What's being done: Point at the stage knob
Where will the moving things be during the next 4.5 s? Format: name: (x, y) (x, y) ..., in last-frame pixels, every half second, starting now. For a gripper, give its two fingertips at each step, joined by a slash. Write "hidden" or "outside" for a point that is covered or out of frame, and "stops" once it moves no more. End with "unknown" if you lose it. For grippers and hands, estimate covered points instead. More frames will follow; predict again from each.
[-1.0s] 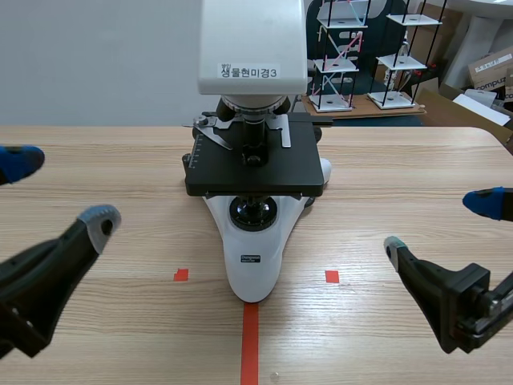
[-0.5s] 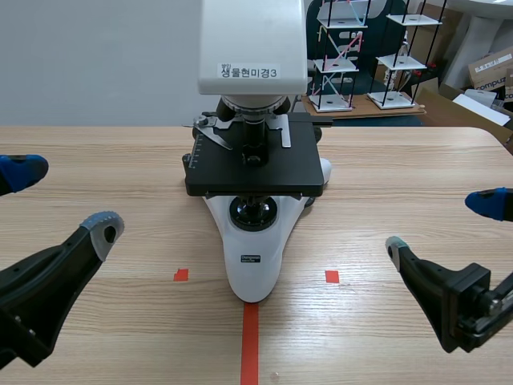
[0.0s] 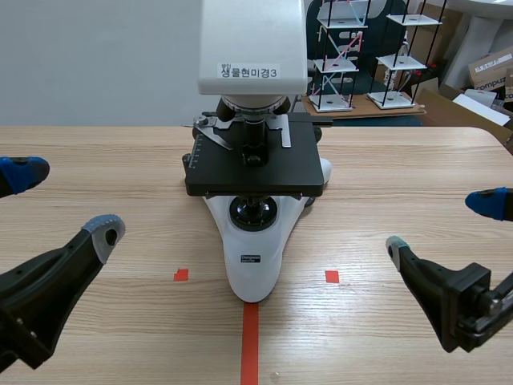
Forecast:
robot's right gripper: (409, 243)/(484, 205) (439, 221)/(455, 214) (399, 213)/(399, 213) (356, 190)/(356, 190) (351, 189)/(352, 189) (351, 189)/(352, 189) (358, 186)/(358, 186) stops

